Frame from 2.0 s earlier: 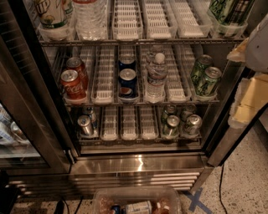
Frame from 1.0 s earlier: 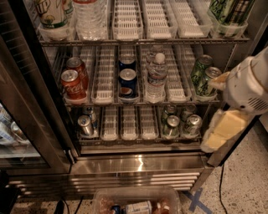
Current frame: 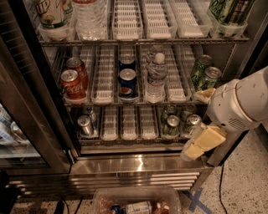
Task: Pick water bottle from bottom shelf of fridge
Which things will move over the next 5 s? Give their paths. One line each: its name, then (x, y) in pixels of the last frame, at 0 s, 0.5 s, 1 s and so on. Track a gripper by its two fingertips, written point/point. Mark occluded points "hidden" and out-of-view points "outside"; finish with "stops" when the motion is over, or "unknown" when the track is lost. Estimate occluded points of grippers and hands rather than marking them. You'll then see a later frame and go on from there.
robot gripper: (184, 157)/(194, 95) (171, 152)/(192, 95) (157, 141)/(189, 89) (149, 134)/(184, 85) (146, 129)/(182, 83) (143, 122)/(182, 79) (142, 111)/(185, 72) (141, 103)/(180, 72) (140, 99)/(178, 72) (142, 97)/(177, 76) (145, 96)/(175, 79)

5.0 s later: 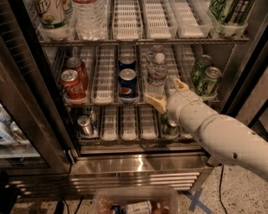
clear water bottle: (156, 79) (156, 79) (156, 79) (156, 79) (156, 79) (156, 78) (156, 78) (156, 78) (157, 79) (158, 77) (160, 72)
robot gripper: (145, 96)/(175, 79) (144, 93)/(174, 79) (142, 92)/(171, 78) (141, 90)/(170, 77) (140, 89)/(169, 77) (143, 88)/(168, 78) (145, 86)/(166, 79) (145, 86)/(166, 79) (146, 86)/(167, 79) (146, 85)/(168, 78) (147, 80)/(171, 74)

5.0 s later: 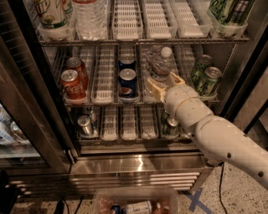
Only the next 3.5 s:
clear water bottle: (160, 72) (160, 73) (160, 78) (159, 85) (157, 86) (147, 90) (131, 94) (125, 105)
clear water bottle: (154, 65) (154, 66) (155, 68) (156, 78) stops
robot gripper: (147, 80)/(171, 74) (148, 81)/(171, 75) (149, 87)/(173, 78) (147, 94)/(171, 84) (145, 97)/(170, 86) (136, 104)/(161, 89) (122, 114)/(147, 92) (118, 126)/(141, 102)

